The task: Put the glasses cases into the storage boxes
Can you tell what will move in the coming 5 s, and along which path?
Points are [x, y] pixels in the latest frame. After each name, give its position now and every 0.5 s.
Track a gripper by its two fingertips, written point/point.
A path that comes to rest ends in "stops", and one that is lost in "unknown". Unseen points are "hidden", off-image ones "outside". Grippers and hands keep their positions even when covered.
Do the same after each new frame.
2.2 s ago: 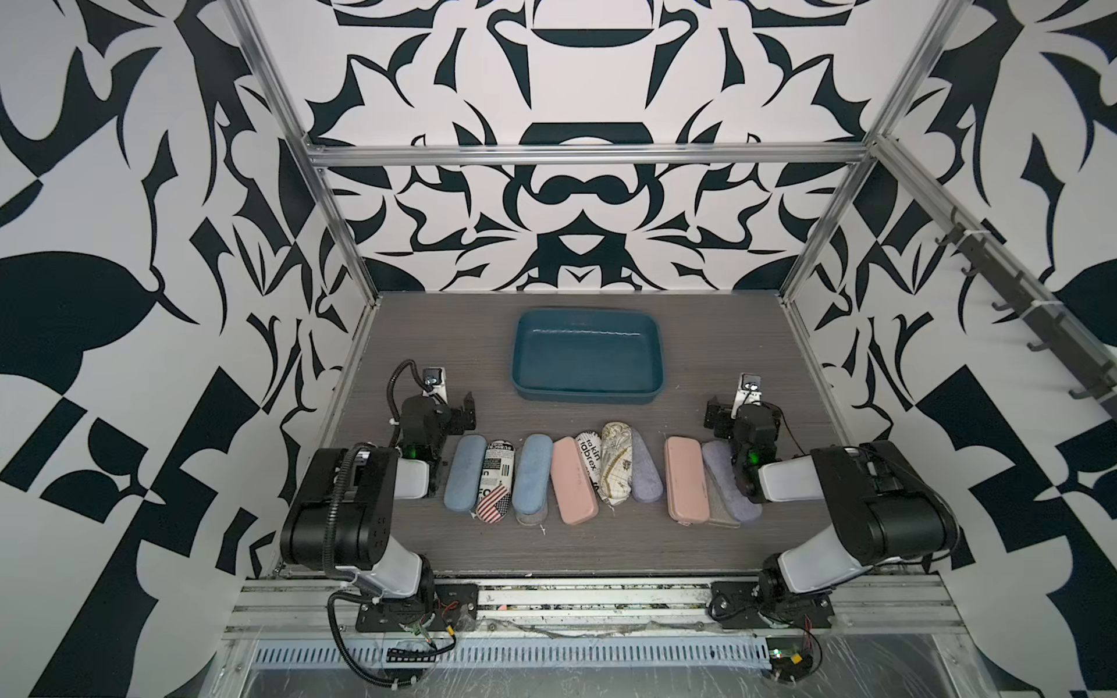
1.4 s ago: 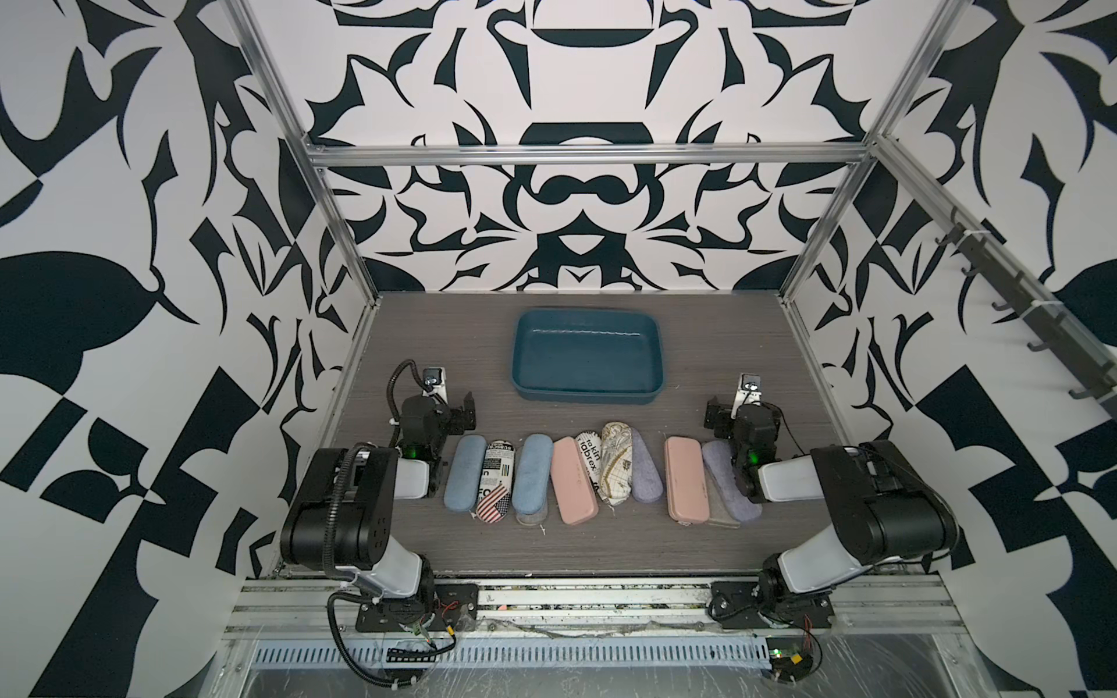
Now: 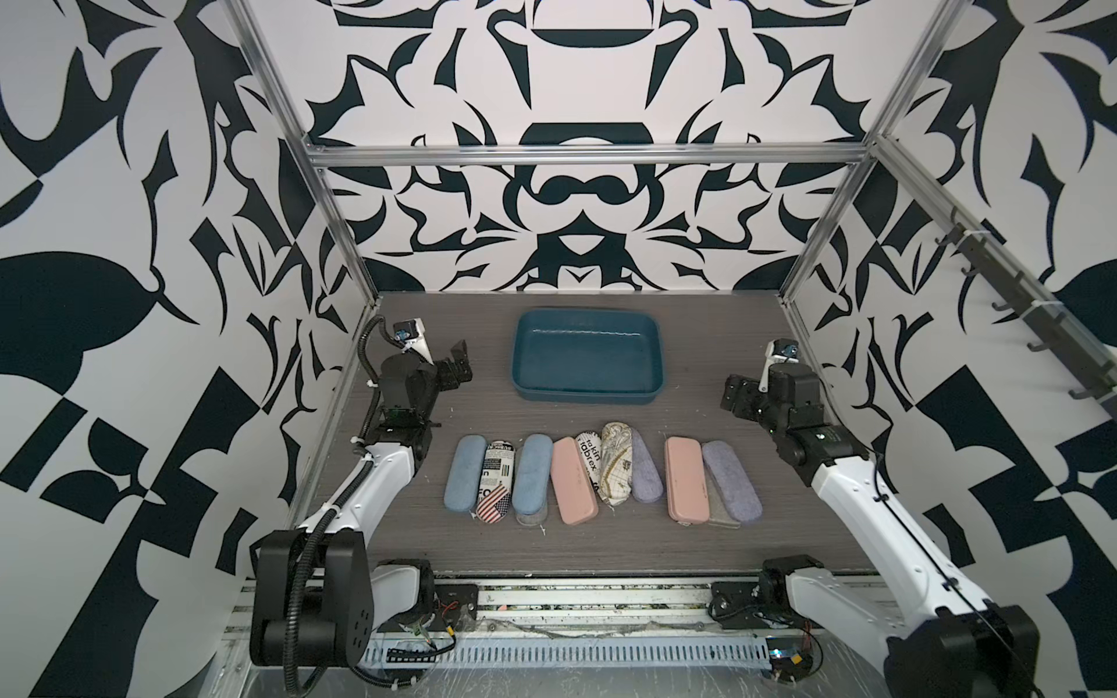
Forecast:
purple fabric glasses case: [731, 480] [731, 480] [731, 480] [729, 480] [728, 479] [718, 459] [692, 413] [666, 373] [638, 364] [610, 355] [602, 350]
right gripper: [728, 382]/[747, 387] [723, 443]/[751, 447] [712, 467]/[754, 469] [710, 476]/[753, 478] [711, 480]/[750, 482] [702, 463]/[738, 461] [678, 417]/[711, 411] [653, 379]/[683, 368] [626, 372]/[653, 361] [599, 366]/[623, 354] [591, 362]/[615, 351]

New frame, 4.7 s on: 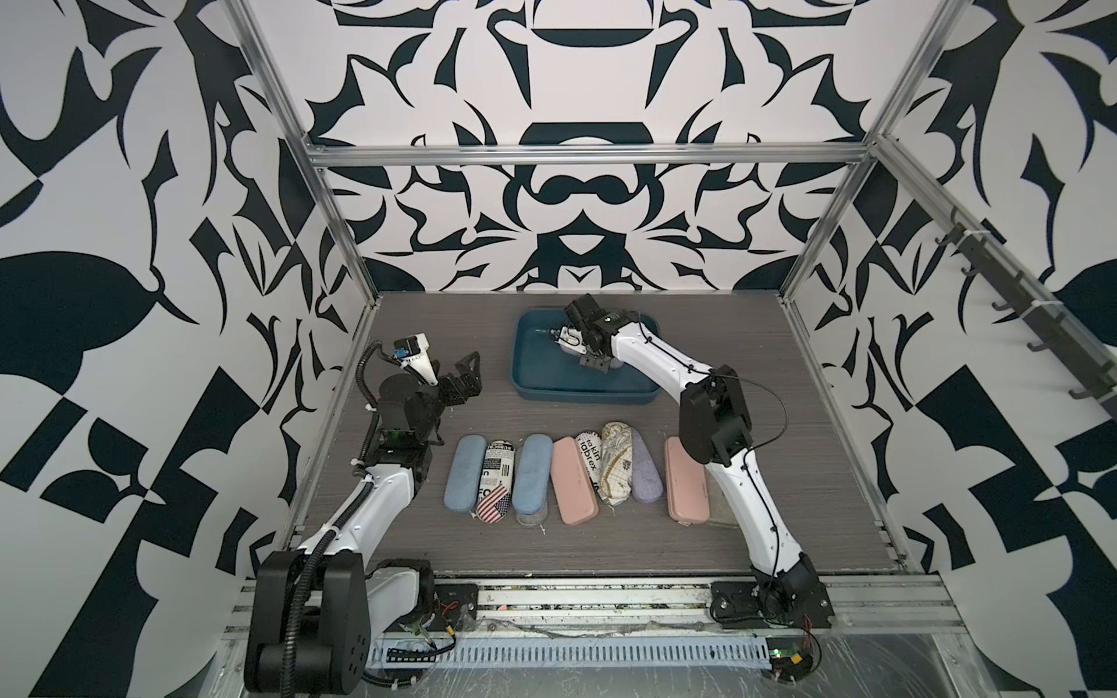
purple fabric glasses case: [599, 351] [604, 350] [609, 349] [618, 351] [628, 354] [635, 357] stops
left gripper: [459, 363]/[478, 354] [459, 364]/[478, 355] [459, 365]/[478, 356] [460, 365]/[479, 357] [460, 366]/[479, 357] [461, 366]/[480, 358] [461, 366]/[480, 358] [461, 366]/[480, 358] [459, 362]/[478, 354] [454, 373]/[477, 365] [449, 415]/[481, 406]
right gripper: [588, 363]/[611, 351] [593, 361]/[617, 351] [597, 359]/[623, 351] [604, 359]/[634, 351] [612, 358]/[644, 352] [618, 359]/[653, 353] [617, 364]/[652, 358] [613, 366]/[653, 361] [613, 349]/[656, 344] [621, 329]/[654, 328] [624, 338]/[647, 345]

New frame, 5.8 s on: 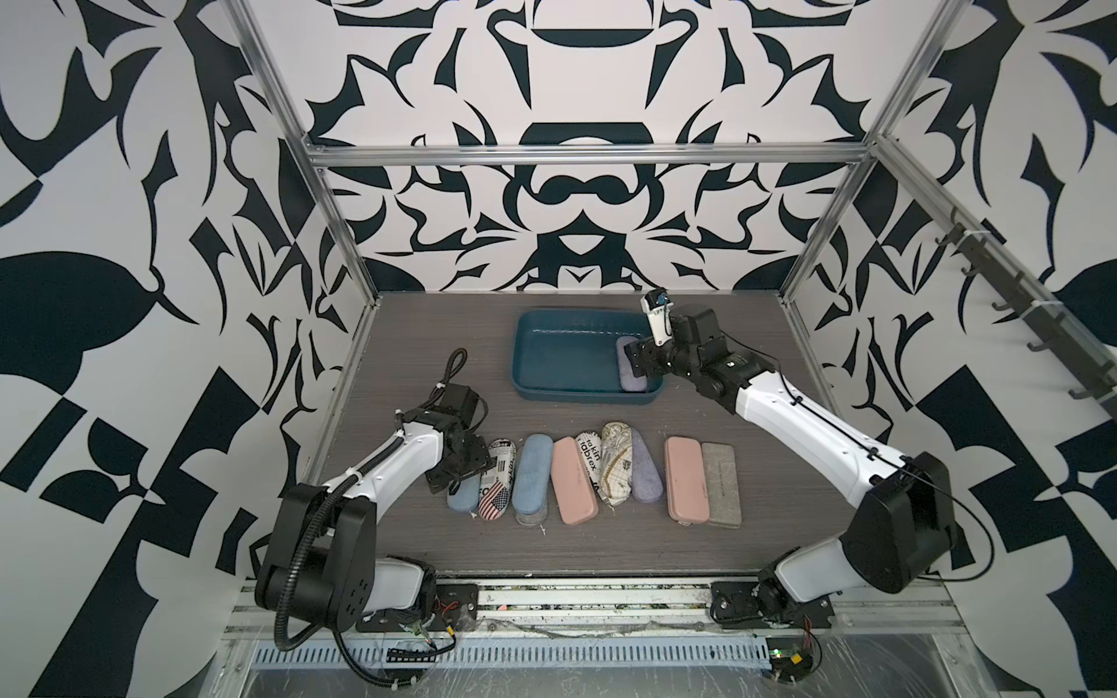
light blue glasses case: [466, 473] [467, 472] [468, 471] [485, 372] [553, 348] [587, 347] [597, 356] [604, 363] stops
left gripper: [442, 483]/[489, 471] [445, 481]/[488, 470] [449, 478]/[487, 469] [464, 375]/[504, 370] [535, 348]/[568, 345] [571, 347]/[602, 345] [581, 356]/[612, 352] [588, 363]/[620, 359] [588, 363]/[623, 359] [587, 350]/[624, 346] [578, 323]/[617, 316]
right gripper: [628, 354]/[637, 372] [629, 353]/[638, 372] [630, 352]/[639, 372] [630, 352]/[639, 372] [647, 348]/[655, 367] [659, 342]/[664, 363] stops

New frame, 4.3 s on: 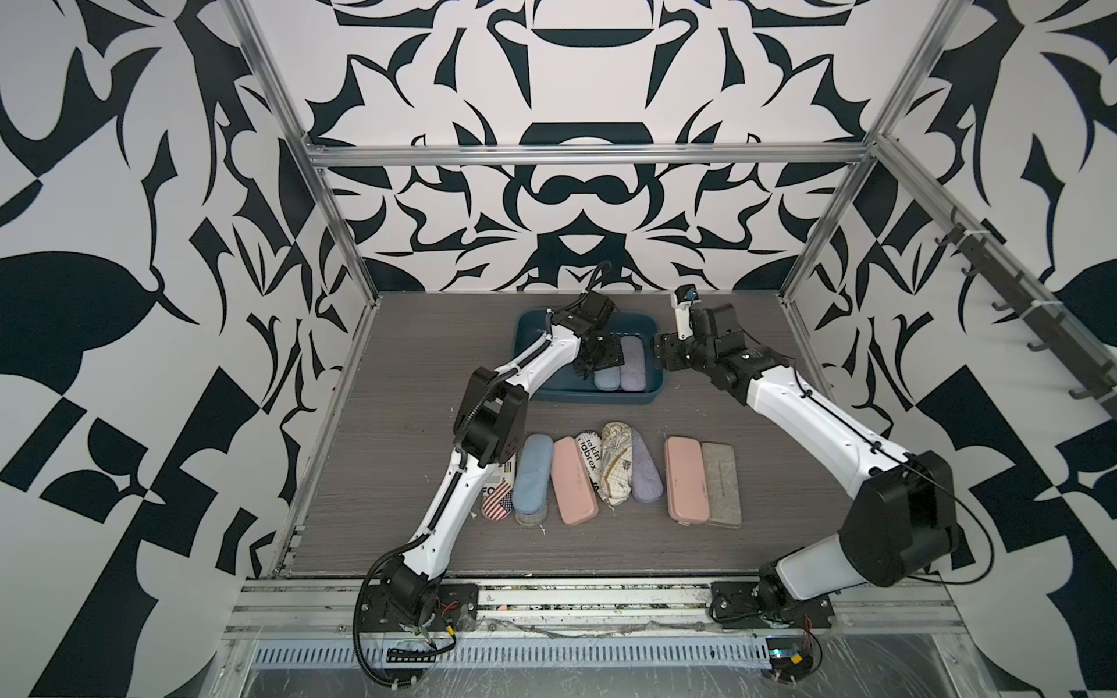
light blue glasses case: [532, 473] [532, 473] [532, 473] [532, 473] [532, 473] [532, 473] [535, 473] [554, 424] [576, 363] stops
left gripper: [588, 363]/[625, 359] [584, 332]/[622, 325] [540, 358]/[580, 352] [516, 440]/[560, 437] [516, 468]/[565, 468] [513, 472]/[564, 474] [516, 471]/[559, 473] [536, 421]/[575, 422] [560, 358]/[595, 358] stops

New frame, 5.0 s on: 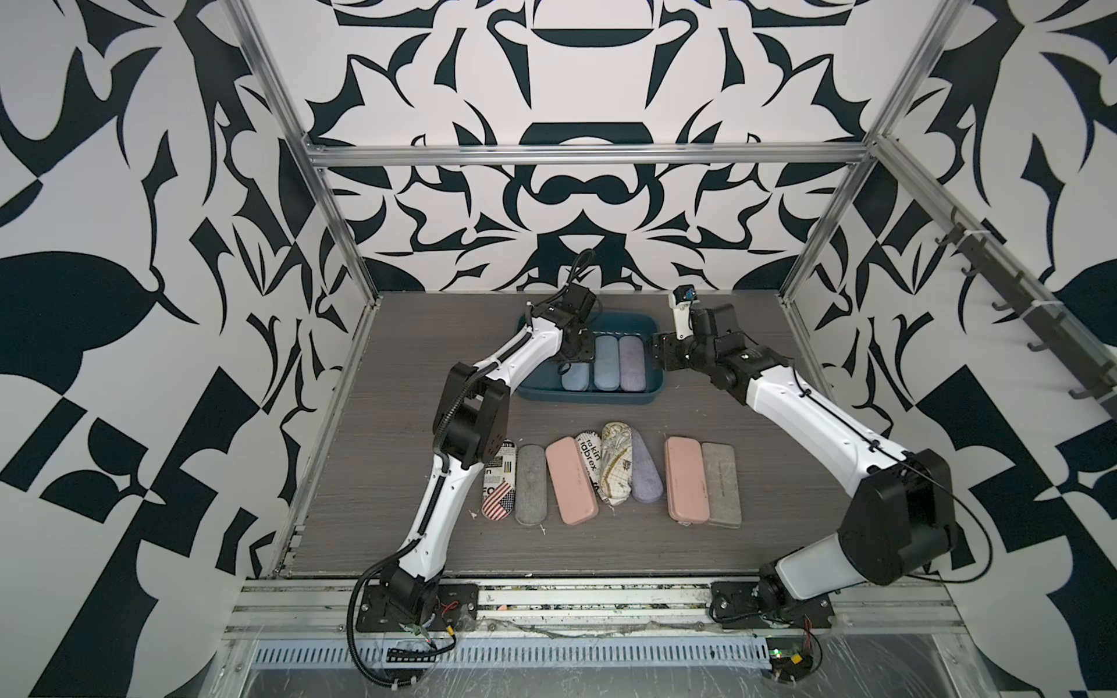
left gripper: [560, 359]/[593, 359] [562, 363]/[595, 363] [564, 363]/[599, 363] [564, 361]/[600, 359] [564, 351]/[600, 349] [564, 361]/[600, 359] [564, 362]/[602, 360] [564, 362]/[602, 361] [552, 351]/[591, 348] [521, 372]/[560, 369] [478, 466]/[520, 464]

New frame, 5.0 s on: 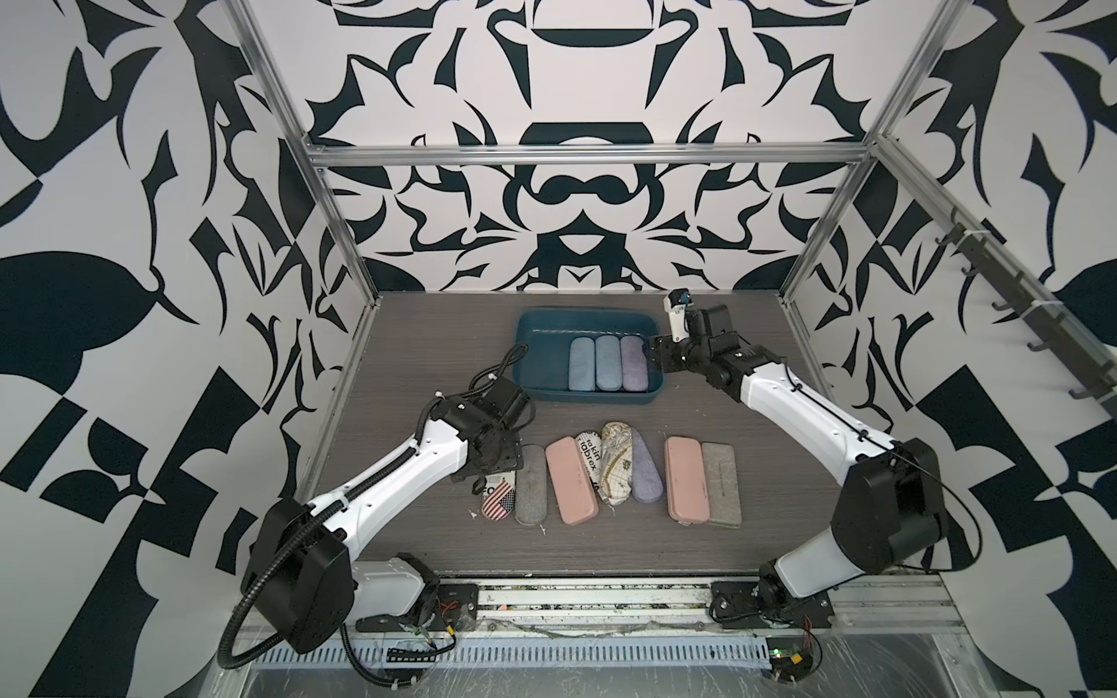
flag and newsprint glasses case: [499, 478] [499, 478] [499, 478] [499, 478] [499, 478] [499, 479] [499, 481] [500, 476] [508, 433] [537, 374] [558, 352]
left gripper: [478, 466]/[520, 464] [480, 471]/[523, 468] [481, 476]/[526, 471] [479, 482]/[525, 475] [476, 486]/[521, 479] [474, 488]/[519, 482] [475, 489]/[519, 484] [479, 482]/[521, 479] [489, 436]/[529, 434] [519, 375]/[555, 374] [543, 352]/[576, 352]

